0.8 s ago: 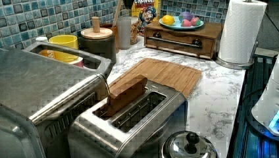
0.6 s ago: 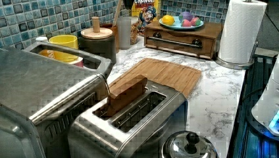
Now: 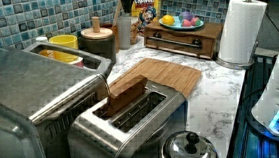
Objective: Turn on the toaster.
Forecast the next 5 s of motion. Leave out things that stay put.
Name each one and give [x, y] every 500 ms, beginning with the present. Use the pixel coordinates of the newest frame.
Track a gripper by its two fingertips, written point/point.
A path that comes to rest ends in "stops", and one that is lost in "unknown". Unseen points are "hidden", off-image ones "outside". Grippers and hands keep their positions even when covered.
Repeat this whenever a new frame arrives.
brown toy bread slice: [127, 98] [127, 98] [127, 98] [127, 98] [127, 98] [127, 98] [127, 98] [127, 98] [127, 106] [126, 108] [126, 112]
black robot gripper: [126, 13]/[129, 12] [129, 21]/[132, 21] [128, 29]/[132, 29] [139, 44]/[141, 43] [156, 62]/[157, 61] [174, 81]/[172, 79] [171, 78]/[171, 75] [171, 83]/[171, 81] [170, 95]/[170, 93] [169, 98]/[169, 96] [166, 103]/[167, 101]

